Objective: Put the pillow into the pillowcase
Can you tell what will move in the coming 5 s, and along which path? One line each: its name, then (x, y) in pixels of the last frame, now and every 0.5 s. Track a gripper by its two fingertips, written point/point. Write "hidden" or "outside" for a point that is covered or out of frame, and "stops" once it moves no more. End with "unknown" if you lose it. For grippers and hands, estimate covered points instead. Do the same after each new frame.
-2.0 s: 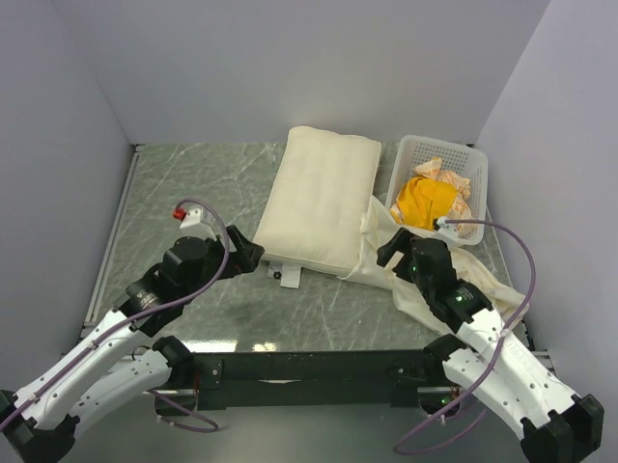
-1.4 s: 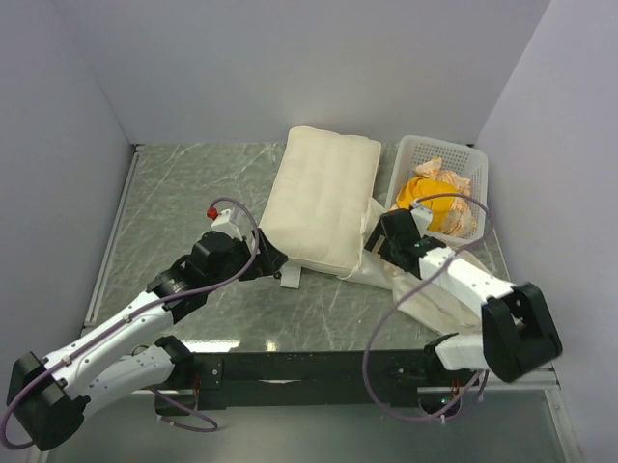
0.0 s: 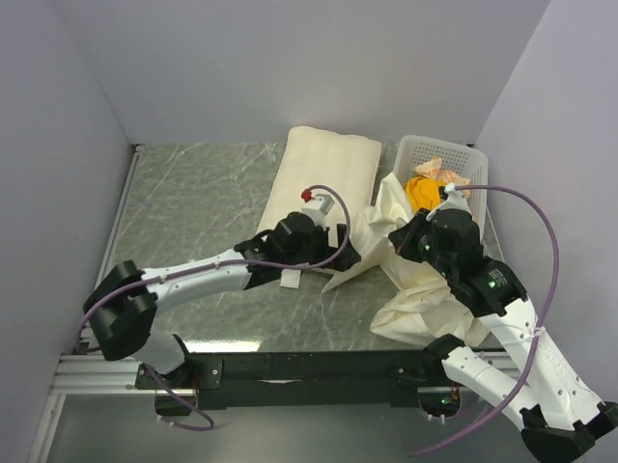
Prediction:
cream satin pillowcase: (413, 273) (409, 271) (348, 261) (314, 263) (305, 282) (304, 280) (290, 251) (270, 185) (261, 194) (243, 237) (243, 237)
robot's left gripper: (332, 251)/(359, 257) (359, 253)/(359, 253) (266, 232)/(266, 232) (194, 215)/(194, 215) (192, 213)/(192, 213) (191, 209)/(191, 209) (164, 172)/(164, 172) (61, 132)/(61, 132) (88, 163)/(88, 163) (129, 204)/(147, 179) (290, 236)/(323, 238)
robot's right gripper: (390, 234)/(390, 234) (393, 233)/(393, 233) (342, 210)/(342, 210) (281, 195)/(308, 194) (349, 275)/(373, 278) (332, 309)/(352, 309) (348, 243)/(348, 243) (436, 130)/(436, 130) (394, 99)/(394, 99) (365, 195)/(396, 205) (381, 223)/(407, 237)

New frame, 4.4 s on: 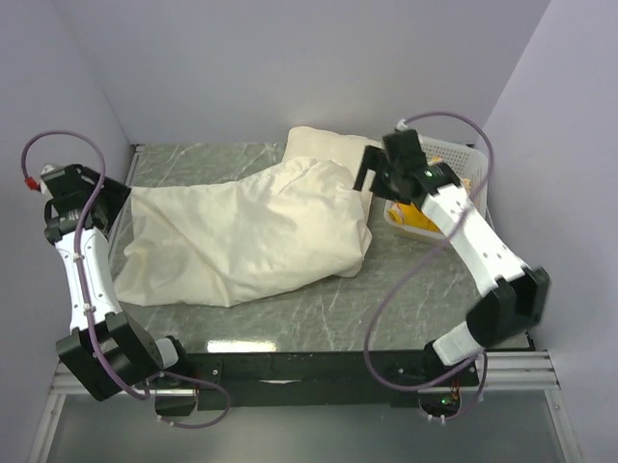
cream pillow with bear print: (319, 201) (319, 201) (319, 201) (319, 201) (319, 201) (319, 201) (319, 201) (319, 201) (329, 193) (365, 179) (377, 193)
cream satin pillowcase: (243, 237) (243, 237) (242, 237) (233, 235) (226, 235) (222, 236) (221, 237) (219, 237) (215, 237) (213, 242) (212, 243)
white plastic basket: (439, 189) (439, 189) (439, 189) (442, 188) (444, 188) (450, 188) (461, 187) stops
orange patterned cloth: (434, 199) (434, 199) (434, 199) (438, 196) (441, 195) (448, 195) (460, 195) (465, 195) stops
robot's left gripper: (116, 213)/(129, 189) (266, 226)/(297, 222) (332, 237)/(365, 245) (306, 250)/(306, 250) (236, 246)/(237, 246) (238, 257)/(238, 257) (230, 254)/(230, 254) (211, 245)/(211, 245) (201, 231)/(201, 230) (210, 247)/(212, 246) (215, 240)/(241, 224)
robot's right gripper: (358, 185)/(389, 194) (379, 228)/(406, 241) (379, 221)/(402, 237) (422, 222)/(440, 244) (439, 218)/(456, 242) (374, 212)/(390, 223) (395, 216)/(400, 220) (357, 221)/(380, 235) (359, 210)/(359, 210) (386, 153)/(386, 153) (408, 166)/(408, 166)

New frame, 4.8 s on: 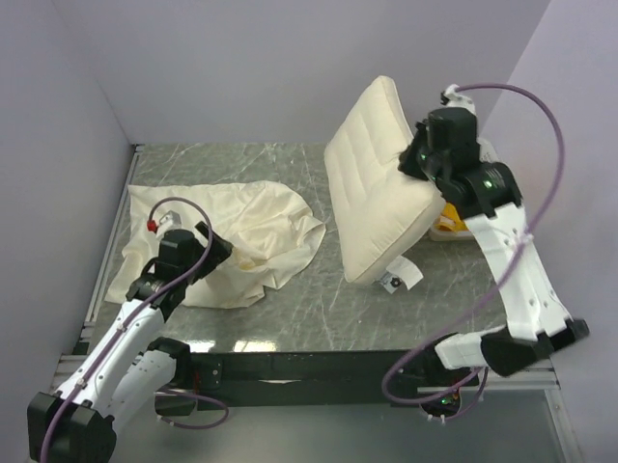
cream pillow with bear print: (380, 183) (369, 212) (374, 226) (375, 229) (357, 232) (340, 250) (342, 264) (349, 243) (376, 221) (403, 226) (417, 237)
robot's left gripper: (207, 262)/(230, 244) (246, 222)/(274, 210) (253, 223)/(282, 212) (236, 221)/(265, 208) (218, 209)/(247, 195) (206, 194)/(233, 179) (247, 244)/(272, 235) (270, 225)/(272, 224) (280, 231)/(283, 231) (336, 255)/(346, 255) (288, 257)/(317, 255)
robot's right gripper: (403, 155)/(403, 155) (398, 183)/(398, 183) (367, 181)/(399, 190) (339, 208)/(342, 208) (342, 203)/(342, 203) (321, 257)/(321, 257) (316, 256)/(316, 256) (317, 227)/(317, 227) (325, 213)/(325, 213) (387, 238)/(393, 239) (365, 217)/(399, 221)

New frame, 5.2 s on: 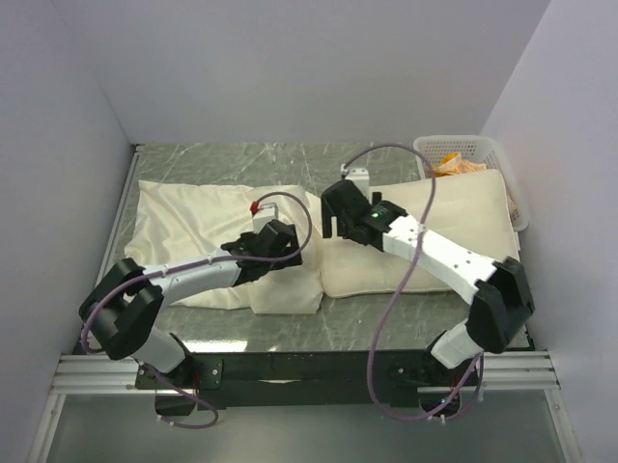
cream pillow with bear print: (417, 237) (417, 235) (417, 234) (421, 249) (421, 249) (420, 249) (419, 249) (418, 250) (419, 251) (403, 270) (386, 290)
cream satin pillowcase: (218, 247) (218, 246) (218, 245) (218, 245) (218, 245) (204, 242) stops
robot's left gripper: (267, 258)/(297, 254) (243, 257)/(243, 257) (221, 253)/(224, 251) (277, 243)/(309, 243) (296, 267)/(306, 268) (269, 259)/(269, 259) (265, 253)/(270, 251) (272, 247)/(298, 248) (279, 257)/(286, 259) (279, 235)/(279, 235) (276, 224)/(276, 224)
robot's right gripper: (334, 227)/(367, 225) (338, 236)/(344, 235) (348, 222)/(348, 222) (362, 216)/(362, 216) (363, 216)/(363, 216) (360, 217)/(360, 217) (353, 222)/(353, 222) (354, 222)/(354, 222) (358, 224)/(358, 224) (352, 236)/(352, 236) (317, 273)/(317, 273)

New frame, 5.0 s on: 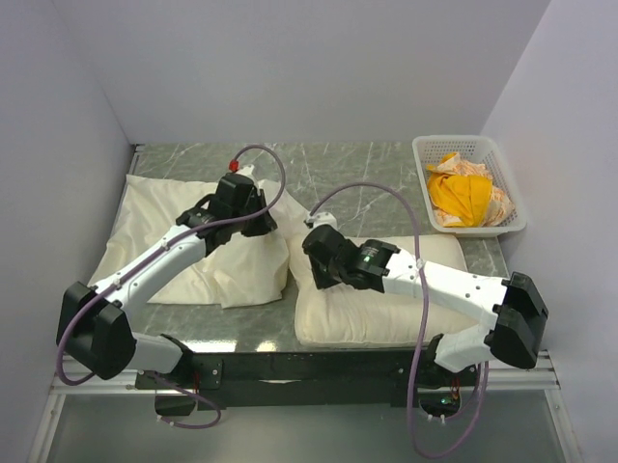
cream pillow with bear print: (384, 291) (378, 299) (374, 292) (368, 275) (368, 272) (369, 271) (375, 273) (381, 269) stops
robot's left gripper: (275, 225)/(275, 225) (270, 224)/(270, 224) (270, 235)/(270, 235) (267, 249)/(267, 249) (264, 262)/(264, 262) (278, 254)/(278, 254) (294, 241)/(297, 241) (283, 244)/(303, 243) (280, 223)/(311, 230) (273, 231)/(307, 242) (295, 218)/(325, 235)
robot's right gripper: (316, 276)/(316, 276) (316, 292)/(316, 292) (300, 270)/(300, 270) (304, 226)/(304, 226) (308, 223)/(308, 223) (313, 217)/(313, 217) (311, 230)/(313, 230) (315, 231)/(337, 235) (374, 222)/(402, 235) (403, 242)/(430, 259) (409, 244)/(437, 262)

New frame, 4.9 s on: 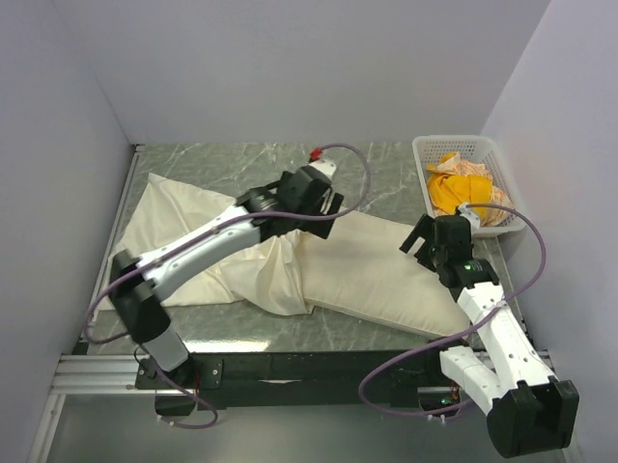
cream pillow with bear print: (381, 269) (381, 269) (380, 267) (350, 274) (336, 276) (334, 276) (335, 276) (343, 274) (349, 274) (325, 283) (309, 275)
cream satin pillowcase: (207, 248) (207, 248) (207, 248) (204, 253) (203, 256) (203, 257) (203, 257) (208, 261) (215, 268) (223, 235) (232, 214)
robot's left gripper: (292, 210)/(325, 225) (290, 230)/(311, 243) (306, 235)/(306, 235) (333, 225)/(335, 226) (268, 234)/(298, 236) (258, 312)/(283, 312) (265, 320)/(278, 318) (306, 306)/(306, 306) (336, 277)/(336, 277) (338, 197)/(338, 197) (277, 185)/(307, 184)
robot's right gripper: (406, 243)/(433, 261) (427, 246)/(453, 267) (436, 259)/(438, 261) (394, 257)/(394, 257) (381, 248)/(407, 261) (327, 292)/(356, 282) (317, 300)/(329, 292) (323, 273)/(323, 273) (334, 254)/(334, 254) (323, 223)/(323, 223) (335, 230)/(335, 231)

